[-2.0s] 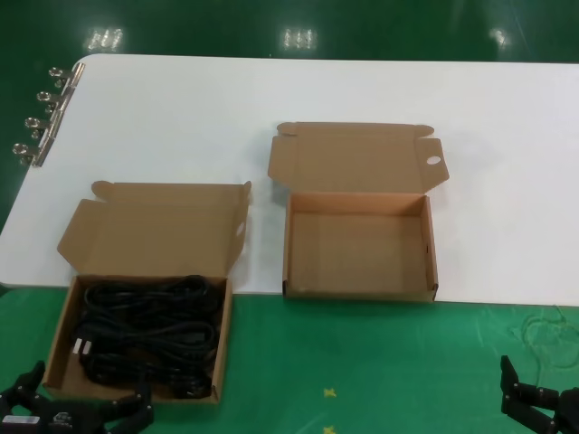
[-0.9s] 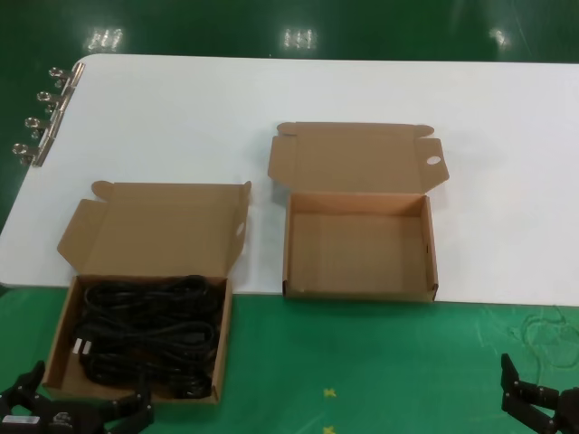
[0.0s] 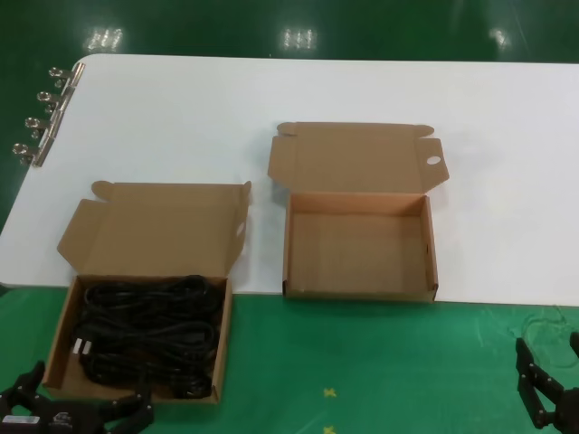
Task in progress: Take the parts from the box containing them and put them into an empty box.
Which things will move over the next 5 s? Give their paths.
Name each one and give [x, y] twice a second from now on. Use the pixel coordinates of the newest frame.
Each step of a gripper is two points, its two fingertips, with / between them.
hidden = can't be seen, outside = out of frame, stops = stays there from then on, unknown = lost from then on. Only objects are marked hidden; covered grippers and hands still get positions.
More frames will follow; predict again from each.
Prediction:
black coiled power cable: [145, 338] [145, 338] [145, 338] [145, 338] [145, 338] [145, 338] [145, 338] [145, 338] [145, 338] [145, 337] [179, 309]
left gripper: [41, 363]/[143, 373] [41, 363]/[143, 373] [52, 353]/[152, 369] [67, 341]/[163, 364] [114, 302]/[185, 363] [123, 291]/[132, 368] [138, 297]/[129, 362] [138, 308]/[129, 361] [134, 325]/[130, 354] [134, 331]/[131, 348] [169, 302]/[167, 319]
right gripper: [520, 339]/[574, 334] [535, 335]/[556, 334] [533, 336]/[558, 333] [527, 337]/[566, 333] [512, 344]/[577, 338] [507, 352]/[577, 345] [505, 357]/[577, 349] stops

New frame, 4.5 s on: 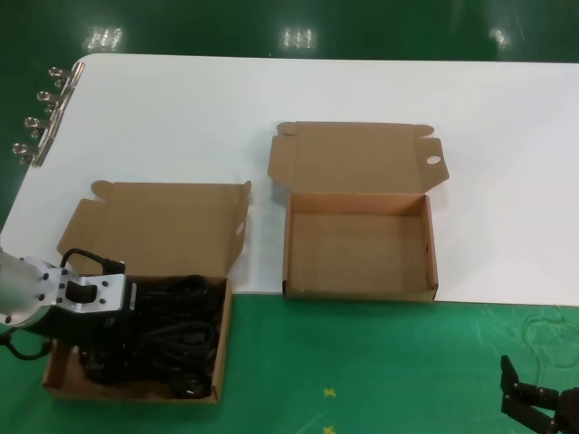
black coiled power cable: [145, 337] [179, 309] [212, 281] [257, 259] [318, 245] [366, 238] [364, 252] stops
left gripper: [134, 331]/[131, 348] [169, 302]/[167, 319] [205, 272]/[202, 289] [251, 250]/[248, 266] [311, 238]/[310, 254] [359, 226]/[358, 245] [357, 213]/[356, 254] [376, 214]/[384, 279] [376, 243]/[411, 320] [341, 269]/[403, 335] [256, 295]/[332, 340]

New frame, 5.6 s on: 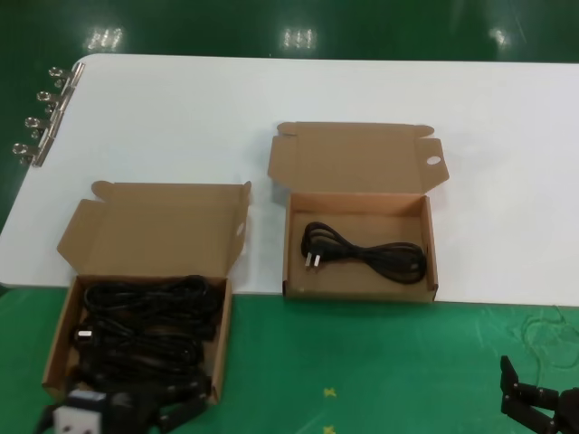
left gripper: [102, 348]/[200, 362] [72, 356]/[171, 368] [66, 358]/[165, 370] stops

